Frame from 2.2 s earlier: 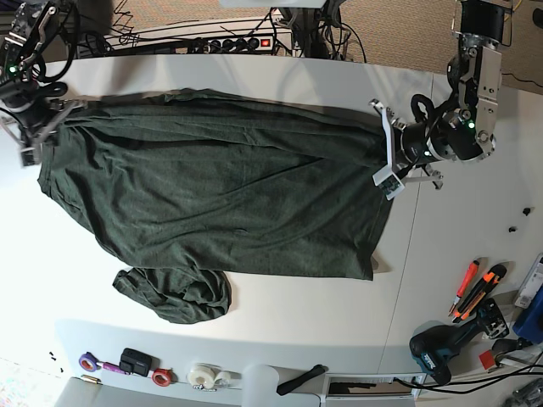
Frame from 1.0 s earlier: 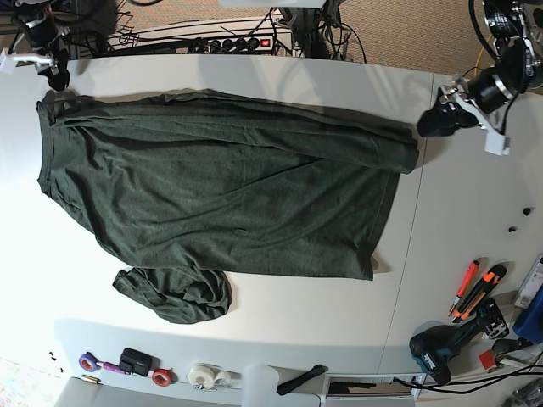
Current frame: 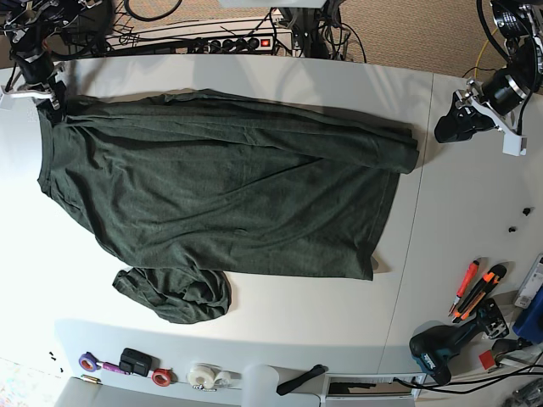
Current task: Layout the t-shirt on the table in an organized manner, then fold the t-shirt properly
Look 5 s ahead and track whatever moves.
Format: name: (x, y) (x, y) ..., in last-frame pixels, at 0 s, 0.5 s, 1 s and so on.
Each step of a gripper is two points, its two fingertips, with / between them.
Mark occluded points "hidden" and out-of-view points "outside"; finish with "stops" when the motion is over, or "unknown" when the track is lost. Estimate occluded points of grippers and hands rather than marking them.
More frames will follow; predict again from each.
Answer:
dark green t-shirt: (216, 190) (215, 190) (215, 190) (213, 185) (213, 174) (216, 165) stops
robot's left gripper: (456, 141)/(443, 143) (448, 136)/(432, 141) (404, 153)/(385, 155) (392, 128)/(390, 128) (411, 105)/(409, 105) (414, 101)/(412, 101) (420, 103)/(407, 103) (465, 107)/(451, 109) (485, 175)/(468, 170) (463, 210)/(445, 205) (434, 239)/(419, 241)
robot's right gripper: (66, 117)/(63, 111) (64, 114)/(64, 113) (60, 115)/(59, 115) (48, 110)/(48, 110) (49, 99)/(49, 98) (46, 84)/(45, 83) (50, 89)/(41, 80) (18, 100)/(8, 91) outside (40, 235)/(21, 234) (69, 246)/(52, 243)

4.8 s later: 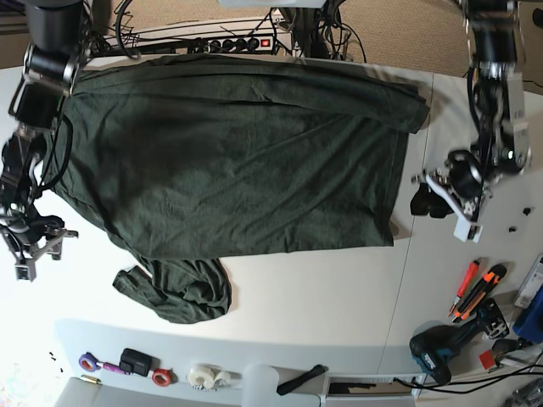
robot's left gripper: (434, 219)/(417, 217) (404, 245)/(393, 251) (359, 243)/(347, 248) (367, 254)/(351, 253) (369, 249)/(357, 248) (381, 255)/(380, 255) (380, 256)/(379, 256) (380, 257)/(379, 257) (375, 260)/(374, 260) (363, 271)/(362, 271) (378, 248)/(378, 248)
robot's right gripper: (62, 250)/(43, 249) (76, 250)/(59, 246) (105, 252)/(88, 249) (103, 250)/(87, 247) (103, 250)/(87, 247) (97, 253)/(76, 252) (106, 229)/(88, 228) (113, 226)/(95, 223) (126, 220)/(125, 220) (131, 222)/(130, 222) (108, 208)/(108, 208)

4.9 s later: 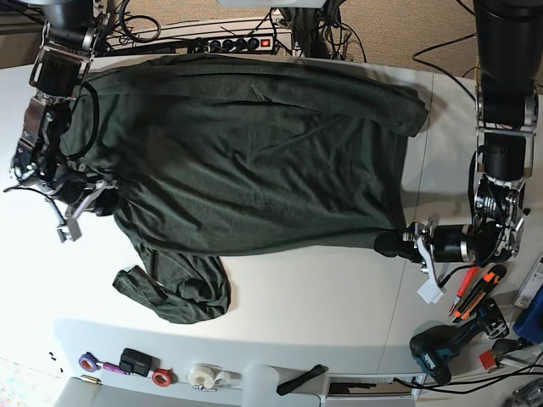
dark green t-shirt: (221, 164) (220, 155) (219, 148) (218, 143) stops
robot's left gripper: (378, 252)/(377, 252) (395, 238)/(395, 238) (402, 200)/(401, 200) (397, 179)/(397, 178) (401, 175)/(393, 170) (401, 179)/(393, 174) (401, 179)/(392, 174) (401, 180)/(393, 175) (401, 180)/(393, 175) (407, 180)/(398, 176) (413, 181)/(405, 176)
robot's right gripper: (115, 204)/(114, 205) (87, 183)/(86, 183) (83, 163)/(83, 163) (83, 151)/(83, 151) (87, 140)/(80, 138) (64, 179)/(53, 176) (47, 261)/(34, 254) (124, 297)/(109, 281) (121, 291)/(103, 274) (139, 282)/(122, 266) (141, 276)/(140, 276)

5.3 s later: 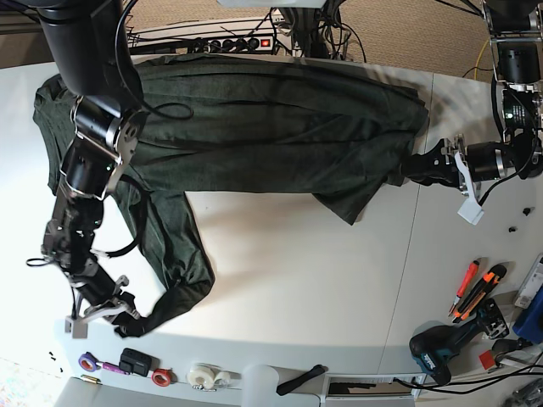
dark green t-shirt: (218, 142) (220, 139) (227, 132) (227, 132) (225, 134) (227, 132) stops
robot's left gripper: (413, 182)/(405, 177) (415, 197)/(406, 192) (408, 198)/(400, 193) (408, 198)/(400, 194) (408, 197)/(400, 193) (408, 197)/(399, 193) (406, 200)/(396, 195) (406, 203)/(396, 199) (407, 225)/(397, 220) (389, 234)/(378, 229) (392, 242)/(380, 237)
robot's right gripper: (146, 327)/(146, 327) (181, 273)/(180, 273) (293, 192)/(292, 194) (277, 215)/(276, 217) (180, 279)/(179, 281) (292, 205)/(292, 207) (316, 141)/(316, 142) (351, 151)/(350, 153) (379, 135)/(379, 136) (394, 124)/(382, 146) (233, 207)/(212, 215)

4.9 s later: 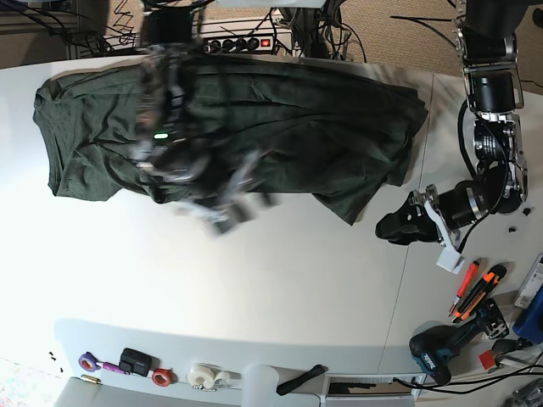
robot's left gripper: (392, 242)/(381, 238) (382, 239)/(371, 235) (373, 239)/(362, 234) (374, 237)/(363, 232) (374, 237)/(363, 232) (375, 232)/(361, 226) (353, 218)/(337, 208) (356, 215)/(356, 215) (384, 216)/(383, 216) (385, 216)/(384, 216) (397, 219)/(396, 219)
robot's right gripper: (275, 195)/(255, 208) (184, 187)/(163, 189) (176, 187)/(158, 190) (161, 186)/(161, 186) (168, 114)/(168, 114) (130, 159)/(108, 163) (108, 148)/(89, 147) (104, 160)/(85, 158) (99, 176)/(82, 171) stops

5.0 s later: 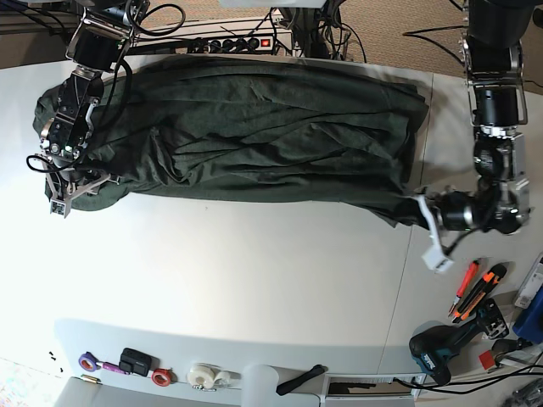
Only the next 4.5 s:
robot's left gripper: (397, 219)/(396, 219) (412, 188)/(412, 188) (415, 184)/(406, 179) (419, 190)/(407, 184) (443, 180)/(430, 176) (424, 161)/(409, 160) (398, 162)/(383, 159) (390, 162)/(374, 158) (387, 164)/(369, 160) (381, 160)/(371, 159)
robot's right gripper: (98, 175)/(81, 170) (98, 175)/(81, 170) (98, 175)/(81, 170) (84, 183)/(65, 178) (69, 198)/(49, 194) (30, 137)/(12, 131) (39, 142)/(21, 136) (43, 147)/(25, 140) stops

